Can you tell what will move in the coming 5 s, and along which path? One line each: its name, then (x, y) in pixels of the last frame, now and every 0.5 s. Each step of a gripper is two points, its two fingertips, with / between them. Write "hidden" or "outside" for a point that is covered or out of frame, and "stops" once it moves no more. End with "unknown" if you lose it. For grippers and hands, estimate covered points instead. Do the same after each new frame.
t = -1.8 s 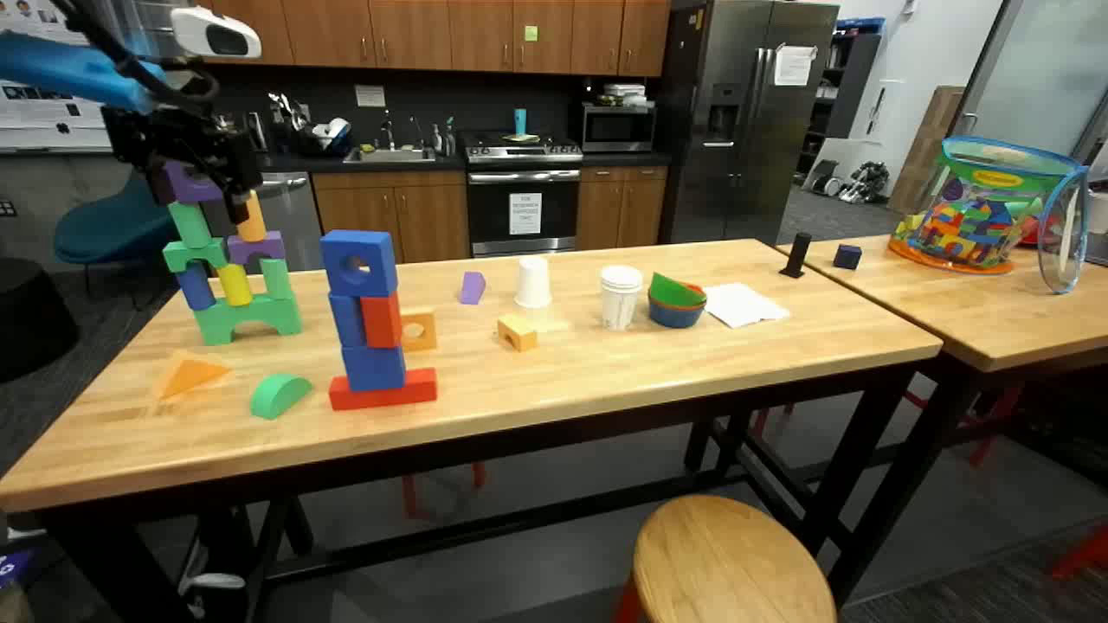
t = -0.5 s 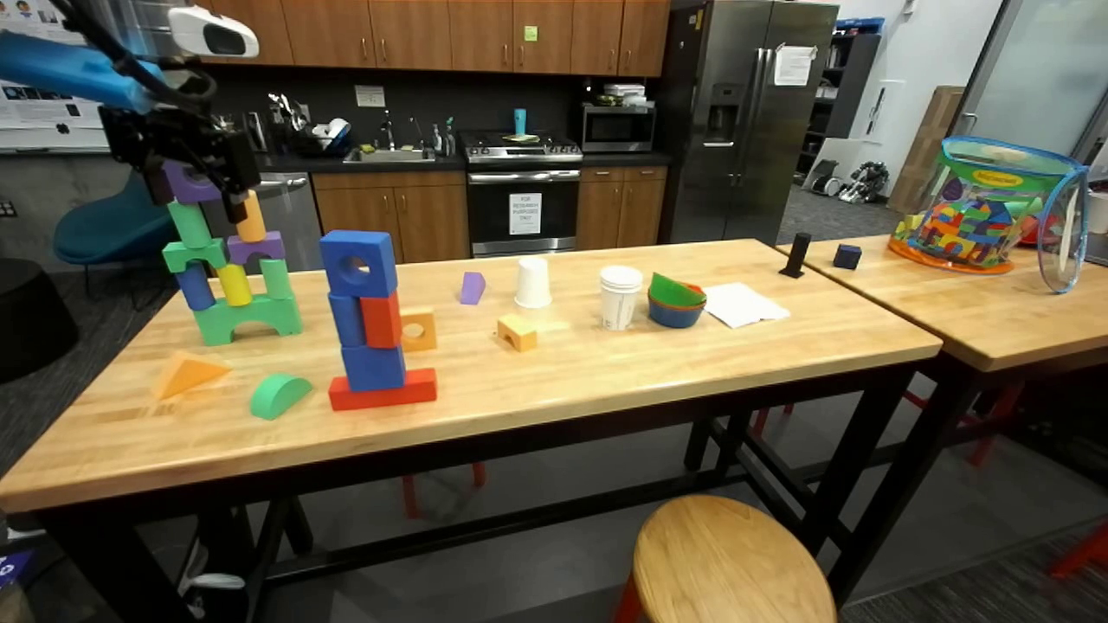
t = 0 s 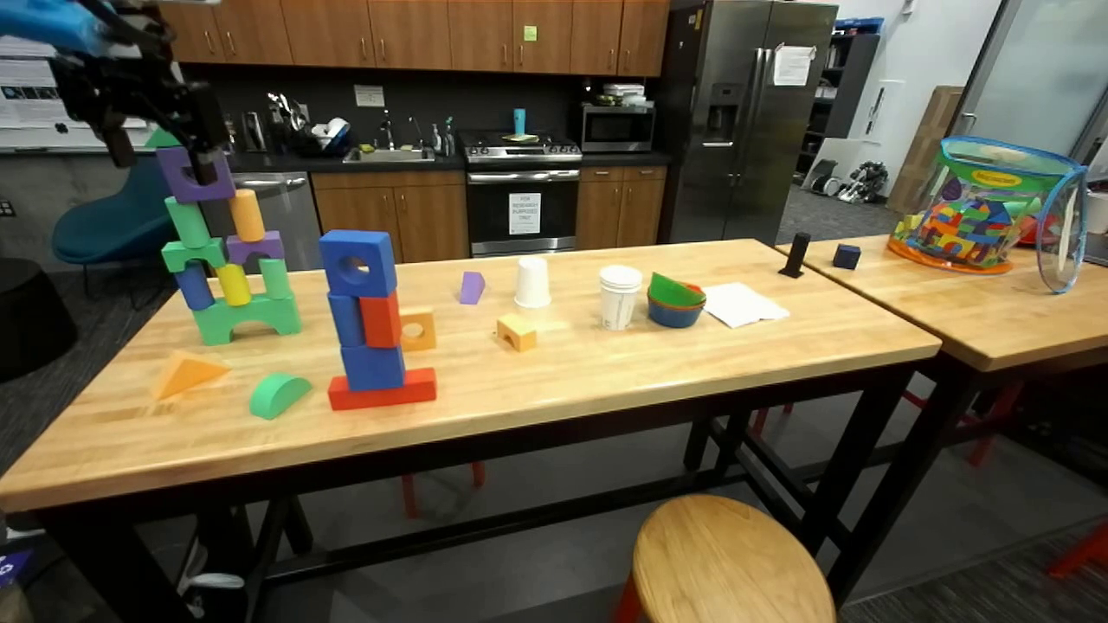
robot gripper: (125, 164)/(208, 182) (61, 65)/(156, 88) (54, 48)/(151, 73) (63, 45)/(157, 71) outside outside outside (384, 0)/(419, 17) (386, 0)/(420, 21) (398, 8)/(436, 40) (421, 36)/(457, 67)

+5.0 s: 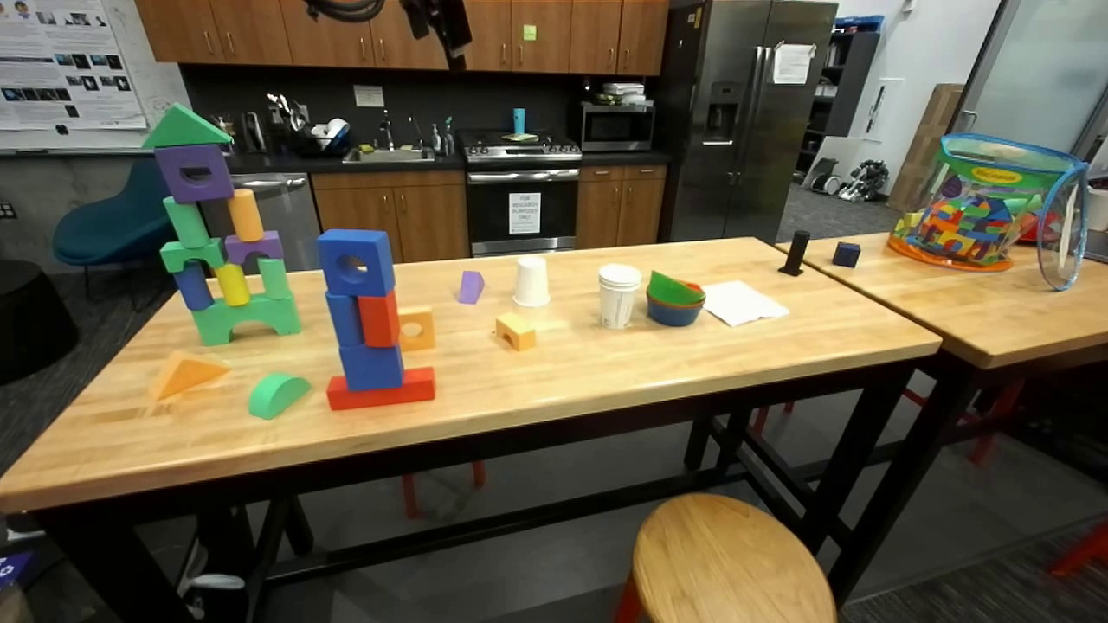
robot gripper: (421, 36)/(457, 67) (431, 68)/(466, 98) (433, 104)/(466, 135) (433, 123)/(468, 150) (433, 143)/(471, 164) (426, 155)/(471, 168) (419, 170)/(474, 178) (432, 200)/(500, 194) (434, 212)/(504, 203) (435, 223)/(507, 211) (447, 229)/(513, 217)

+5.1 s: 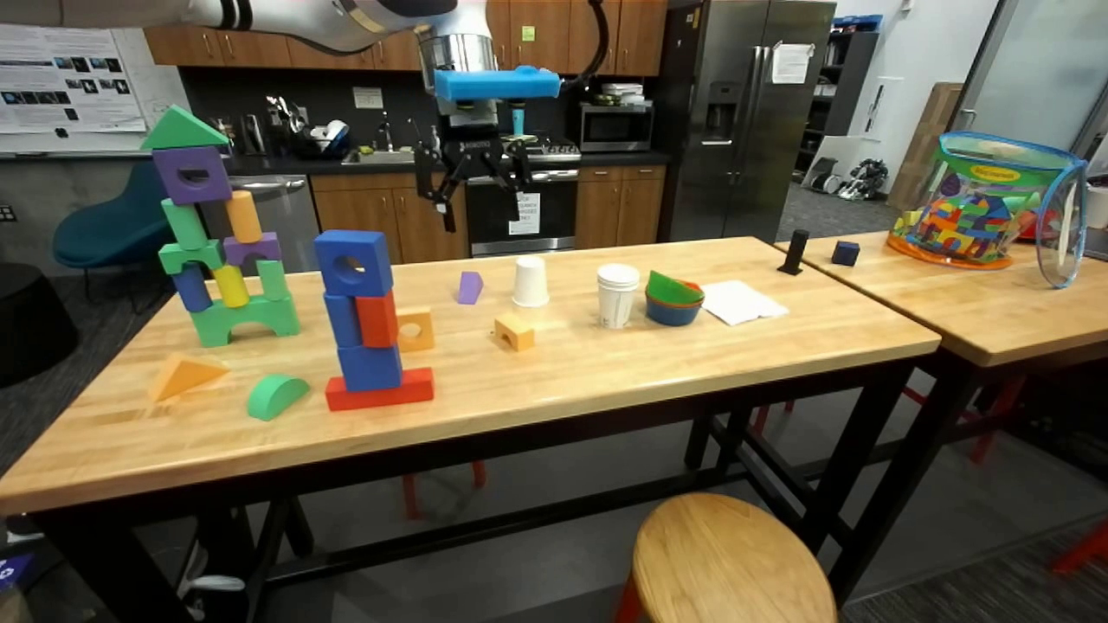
robot gripper: (450, 230)/(514, 218) (455, 240)/(515, 229) (460, 250)/(517, 239) (463, 259)/(516, 248) (459, 264)/(510, 254) (455, 269)/(503, 259) (454, 269)/(499, 258) (454, 266)/(497, 255) (455, 271)/(497, 259) (455, 274)/(498, 262) (463, 290)/(506, 276)

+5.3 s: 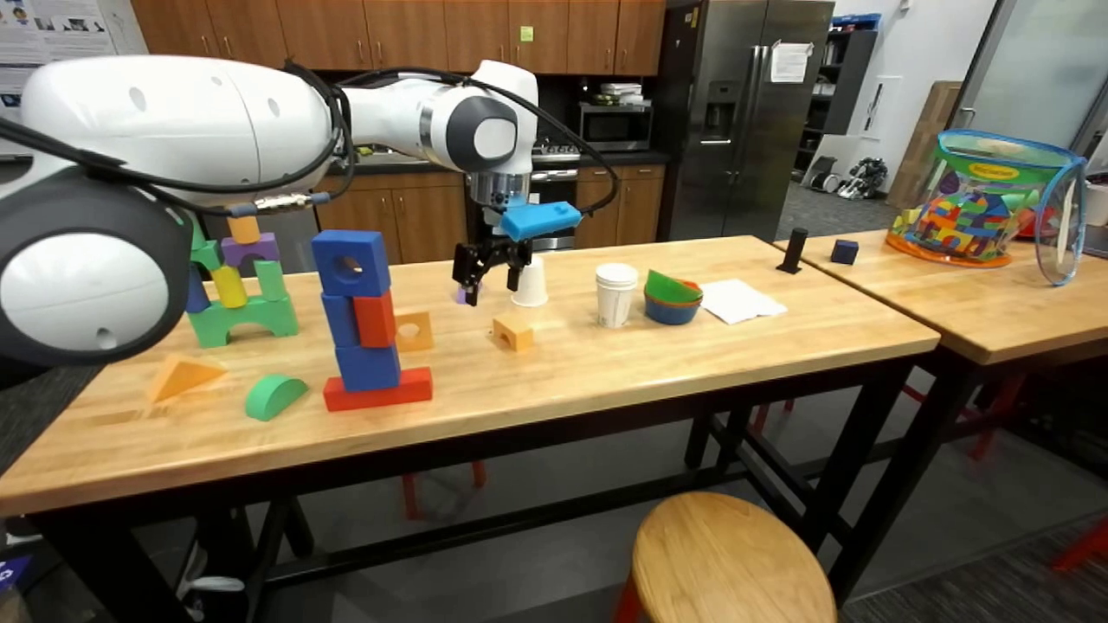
robot gripper: (471, 305)/(512, 289) (472, 305)/(512, 288) (472, 305)/(512, 288) (471, 293)/(511, 276) (474, 289)/(512, 270) (479, 304)/(518, 286) (483, 319)/(523, 302) (486, 327)/(526, 310) (494, 344)/(534, 326) (511, 351)/(550, 332) (506, 344)/(544, 326)

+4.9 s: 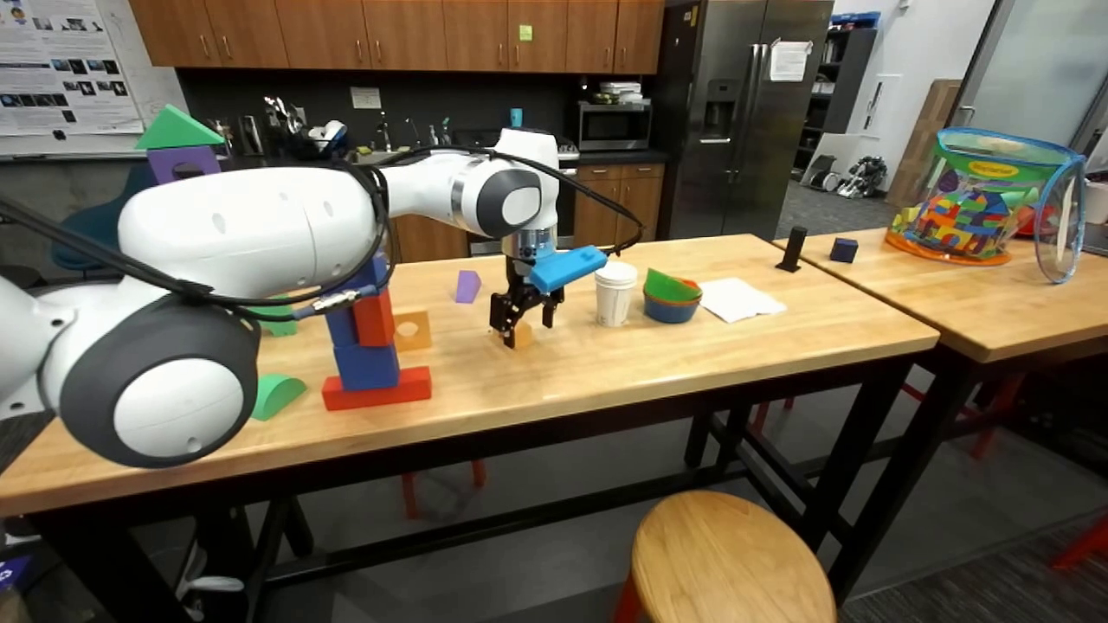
orange arch block: (514, 332) (514, 332) (507, 333) (500, 316) (476, 248) (423, 151) (414, 144) stops
robot gripper: (509, 346)/(547, 327) (486, 333)/(521, 316) (489, 328)/(507, 318) (483, 311)/(500, 301) (458, 243)/(477, 234) (400, 140)/(417, 133) (391, 132)/(409, 125) stops

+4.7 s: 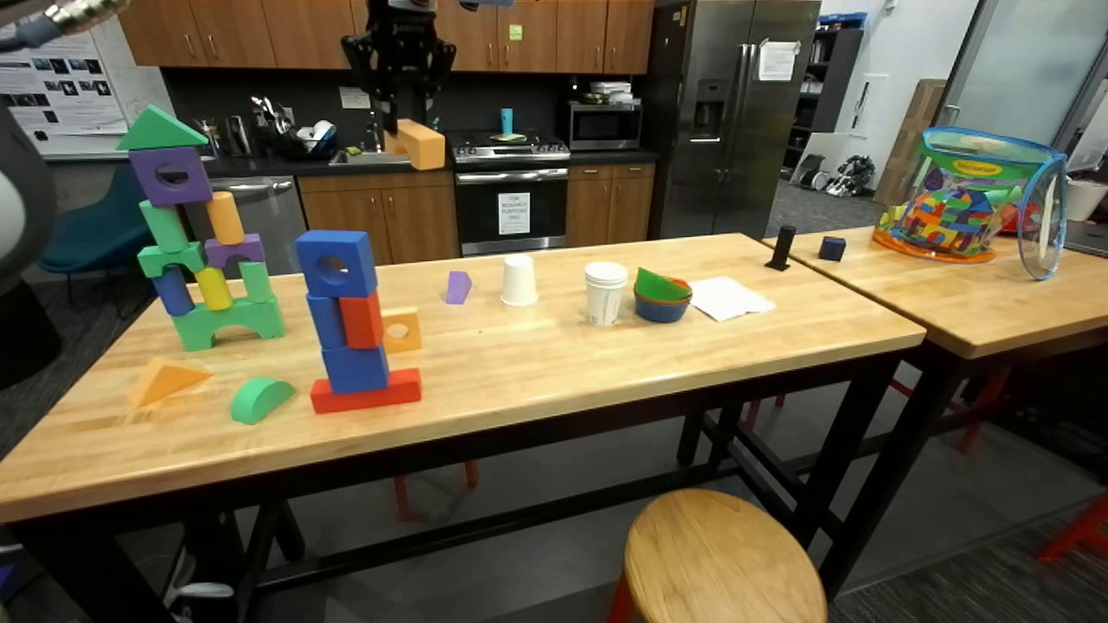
orange arch block: (414, 144) (414, 145) (403, 148) (397, 153) (403, 153) (407, 154) (396, 165) (402, 165) (409, 164) (420, 159) (438, 142)
robot gripper: (391, 133)/(409, 125) (391, 135)/(409, 126) (379, 139)/(399, 132) (372, 144)/(395, 137) (376, 144)/(399, 138) (381, 147)/(403, 142) (370, 156)/(393, 151) (375, 157)/(397, 151) (382, 157)/(403, 150) (392, 154)/(413, 145) (410, 140)/(429, 130)

